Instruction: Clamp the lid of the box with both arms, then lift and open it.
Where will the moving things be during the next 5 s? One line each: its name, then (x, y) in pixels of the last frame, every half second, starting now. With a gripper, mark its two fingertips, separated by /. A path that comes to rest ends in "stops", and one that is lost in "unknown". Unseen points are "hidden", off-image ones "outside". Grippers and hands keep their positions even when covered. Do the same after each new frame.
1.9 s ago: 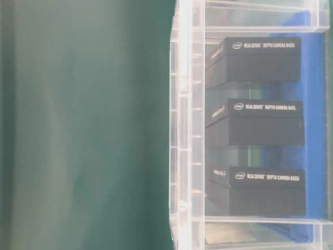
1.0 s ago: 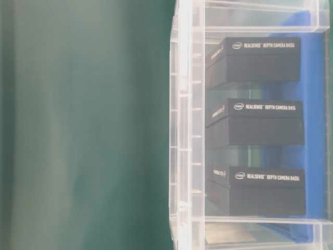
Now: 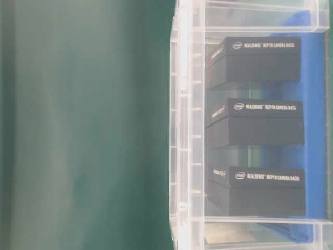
clear plastic lid: (184, 125) (184, 125) (184, 125) (184, 125) (184, 125) (184, 125) (184, 125) (184, 125) (184, 125) (184, 125) (175, 125)

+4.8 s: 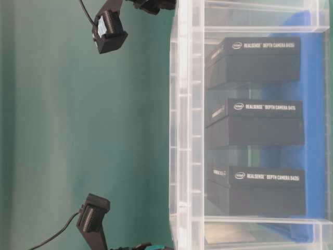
clear plastic lid: (184, 125) (162, 125) (143, 125) (139, 125) (131, 125) (125, 126) (133, 127) (144, 127) (161, 126) (206, 125) (274, 125)

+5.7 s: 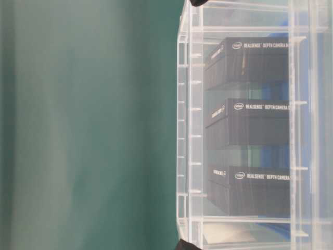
left gripper: outside outside outside outside outside outside (15, 241)/(21, 245) (38, 234)/(44, 239) (64, 228)/(71, 232) (55, 236)/(61, 239) (47, 248)/(51, 249)
right gripper: outside outside outside outside outside outside (41, 17)/(48, 12) (70, 38)/(77, 34) (89, 39)/(95, 36) (84, 42)/(90, 38) (80, 40)/(87, 35)

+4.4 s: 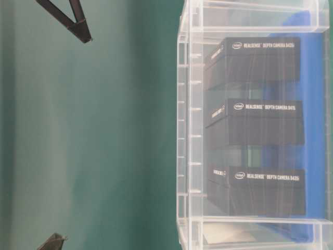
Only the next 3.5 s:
left gripper: (57, 234)/(63, 238) (49, 246)/(53, 247) outside outside outside outside outside outside
right gripper: (85, 43)/(91, 39) (81, 41)/(88, 36) (96, 32)/(103, 27) (114, 22)/(121, 17) (122, 19)/(129, 15) stops

